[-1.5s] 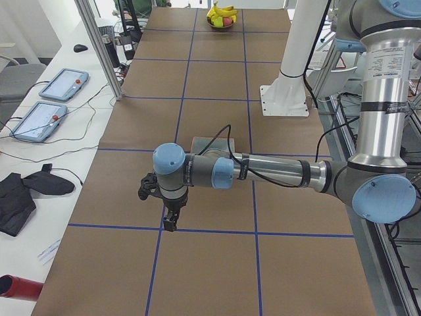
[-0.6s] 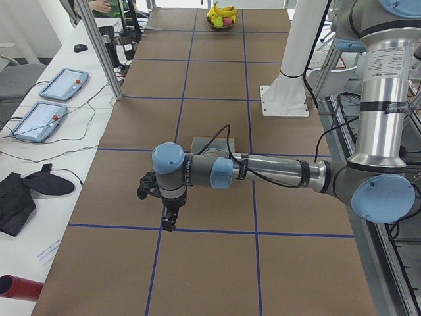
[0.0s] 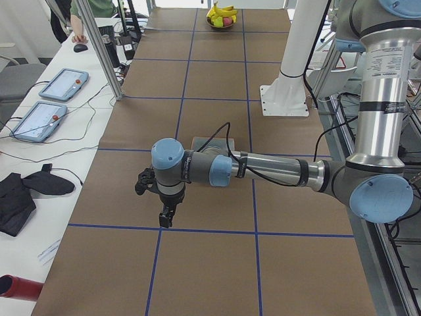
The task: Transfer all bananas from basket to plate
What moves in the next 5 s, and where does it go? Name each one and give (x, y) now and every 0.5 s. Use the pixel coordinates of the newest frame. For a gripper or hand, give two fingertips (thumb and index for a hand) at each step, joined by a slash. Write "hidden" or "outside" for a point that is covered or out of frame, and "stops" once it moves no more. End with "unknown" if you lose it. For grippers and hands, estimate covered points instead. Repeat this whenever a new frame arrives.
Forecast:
curved yellow banana: (223, 13) (223, 13) (223, 13) (223, 13) (223, 13) (223, 13) (223, 13) (223, 13) (223, 13) (222, 12) (216, 6)
human hand on the left: (86, 39)/(84, 43) (85, 42)/(81, 46) (84, 44)/(79, 49) stops
human hand on the right: outside outside outside (115, 14)/(116, 18) (107, 15)/(108, 19) (99, 17)/(99, 21) stops
robot's left gripper: (169, 224)/(179, 203) (168, 223)/(178, 201) (165, 221)/(176, 199) (164, 220)/(176, 199) (163, 218)/(175, 197) (162, 216)/(174, 195) (162, 215)/(173, 194) (161, 212)/(173, 191) stops
robot's right gripper: (202, 4)/outside (207, 3)/outside (213, 2)/outside (216, 4)/outside (222, 9)/(226, 4) (227, 13)/(230, 8) (229, 15)/(232, 10) (230, 16)/(233, 11) (231, 16)/(233, 12) (231, 16)/(232, 13) (226, 10)/(227, 8)

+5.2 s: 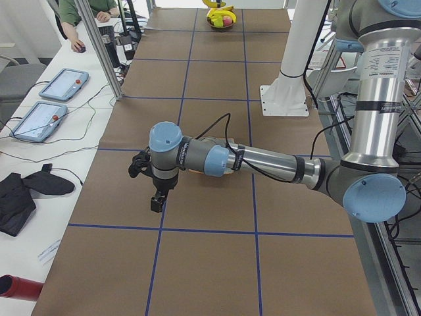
curved yellow banana: (213, 3) (196, 9) (188, 20) (195, 40) (202, 54) (208, 56) (209, 57) (211, 58) (211, 58) (212, 58) (208, 61)
human hand on the right: (98, 16)/(99, 21) (97, 15)/(99, 20) (98, 17)/(100, 21) (104, 23)/(106, 28) (106, 26)/(110, 32) (105, 27)/(109, 33) (103, 28)/(107, 33) (102, 29)/(105, 34) (99, 20)/(99, 25) (95, 9)/(92, 13) (101, 7)/(98, 11)
robot's left gripper: (159, 210)/(171, 189) (146, 188)/(153, 168) (146, 140)/(149, 122) (163, 100)/(162, 82) (180, 80)/(179, 62) (194, 72)/(193, 54) (200, 70)/(199, 54) (204, 71)/(203, 55) (206, 70)/(205, 56) (207, 67)/(207, 59) (207, 67)/(207, 60)
robot's right gripper: (219, 8)/(220, 5) (197, 8)/(198, 5) (200, 24)/(200, 21) (209, 48)/(208, 46) (213, 59)/(213, 57) (217, 62)/(216, 61) (220, 64)/(219, 62) (221, 64)/(220, 63) (221, 64)/(220, 62) (221, 64)/(220, 62) (220, 61)/(219, 58)

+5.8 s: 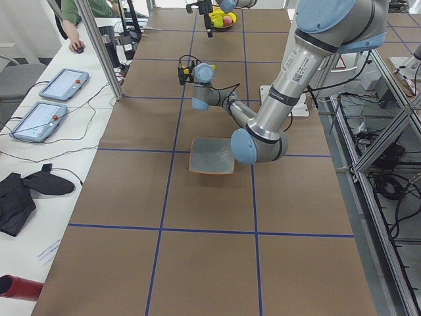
curved yellow banana: (199, 69) (196, 101) (198, 125) (206, 137) (213, 148) (212, 155) stops
human hand on the left: (84, 46)/(77, 51) (83, 33)/(81, 36) (85, 22)/(87, 25) (95, 16)/(94, 21) (103, 12)/(100, 16) outside outside outside outside outside outside
human hand on the right: (118, 13)/(120, 17) (129, 12)/(134, 16) (137, 12)/(143, 15) outside outside outside outside outside outside outside outside
robot's left gripper: (194, 79)/(193, 71) (186, 108)/(185, 100) (195, 139)/(195, 130) (204, 151)/(203, 143) (208, 154)/(208, 143) (203, 156)/(201, 138) (177, 150)/(175, 130) (148, 160)/(150, 139) (141, 168)/(147, 148) (144, 164)/(150, 144) (150, 167)/(155, 148)
robot's right gripper: (210, 38)/(211, 38) (200, 36)/(202, 34) (197, 38)/(198, 35) (197, 39)/(199, 35) (197, 40)/(199, 36) (194, 38)/(196, 34) (190, 29)/(190, 22) (197, 17)/(196, 10) (204, 11)/(202, 4) (211, 9)/(209, 3) (214, 9)/(212, 2)

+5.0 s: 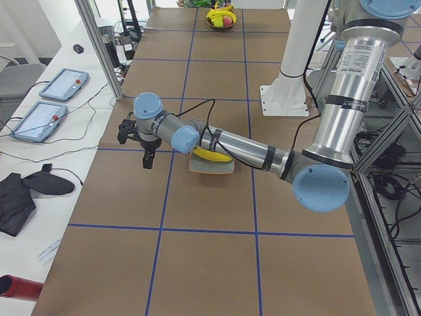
robot's left gripper: (150, 166)/(155, 147) (147, 175)/(156, 156) (145, 183)/(157, 166) (145, 184)/(157, 166) (147, 183)/(158, 166) stops
robot's right gripper: (214, 9)/(212, 2) (215, 9)/(214, 2) (220, 10)/(218, 5) (223, 12)/(223, 6) (222, 11)/(224, 5) (222, 11)/(224, 4) (222, 12)/(225, 5) (222, 13)/(225, 6) (223, 14)/(226, 8) stops

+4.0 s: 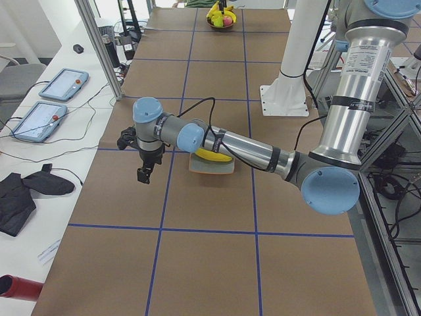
long yellow banana: (226, 14) (226, 14) (226, 14) (226, 14) (225, 14) (225, 13) (225, 12) (224, 6) (218, 2) (208, 0) (202, 15)
robot's left gripper: (147, 182)/(159, 165) (147, 181)/(159, 164) (147, 181)/(159, 163) (148, 181)/(159, 164) (148, 181)/(159, 164) (148, 181)/(159, 164) (148, 181)/(160, 164) (148, 182)/(160, 164) (148, 181)/(159, 163) (143, 166)/(152, 148) (147, 146)/(152, 127)
robot's right gripper: (223, 14)/(226, 8) (223, 16)/(226, 9) (223, 16)/(226, 10) (224, 16)/(225, 11) (224, 16)/(225, 12) (224, 16)/(225, 13) (222, 14)/(223, 12) (223, 9)/(223, 7) outside outside (191, 17)/(192, 15)

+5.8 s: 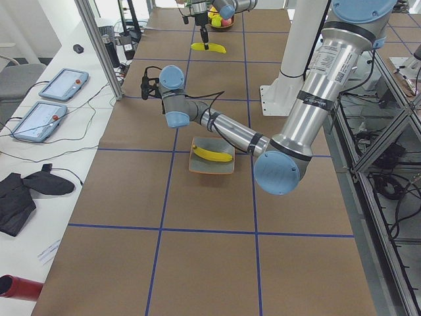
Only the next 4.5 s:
long yellow banana: (209, 47) (213, 53) (218, 58) (221, 62) stops
robot's left gripper: (165, 109)/(165, 90) (175, 95)/(177, 77) (187, 86)/(185, 68) (196, 79)/(192, 62) (203, 74)/(199, 57) (208, 71)/(204, 55) (211, 71)/(208, 56) (211, 68)/(208, 56) stops
robot's right gripper: (207, 50)/(206, 49) (216, 61)/(214, 60) (218, 64)/(216, 63) stops

